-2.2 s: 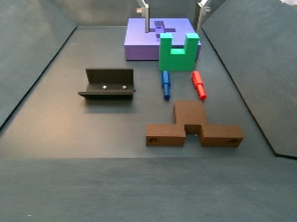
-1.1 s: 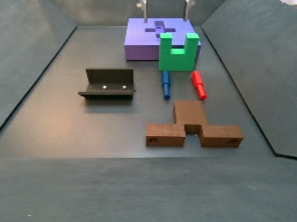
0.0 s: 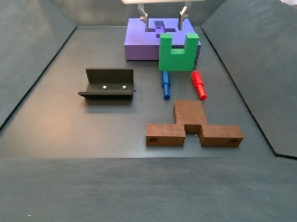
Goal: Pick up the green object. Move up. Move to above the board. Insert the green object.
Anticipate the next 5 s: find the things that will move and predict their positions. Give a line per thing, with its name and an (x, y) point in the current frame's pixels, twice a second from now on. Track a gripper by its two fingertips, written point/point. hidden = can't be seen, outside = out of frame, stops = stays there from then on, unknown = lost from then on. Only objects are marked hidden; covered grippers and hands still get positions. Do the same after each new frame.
green U-shaped block: (178, 53) (178, 53) (178, 53) (179, 52) (179, 52) (178, 50) (179, 44) (179, 39) hidden hidden hidden
gripper: (147, 29)/(177, 28) (149, 37)/(179, 35) (150, 44)/(179, 42) (150, 46)/(179, 44) (158, 46)/(172, 45) (156, 45)/(169, 44) (155, 42)/(168, 41) (157, 27)/(171, 27) outside outside outside

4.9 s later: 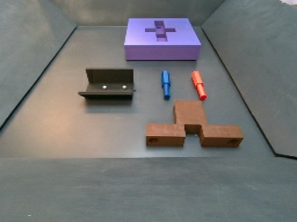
green U-shaped block: hidden hidden hidden (162, 3) (157, 6) (152, 9) (153, 12) (156, 14) (159, 15) (161, 16) (161, 18)
gripper: outside outside outside outside outside outside outside (138, 2)/(150, 3) (141, 4)/(153, 4) (143, 5)/(154, 5) (145, 6)/(156, 7)

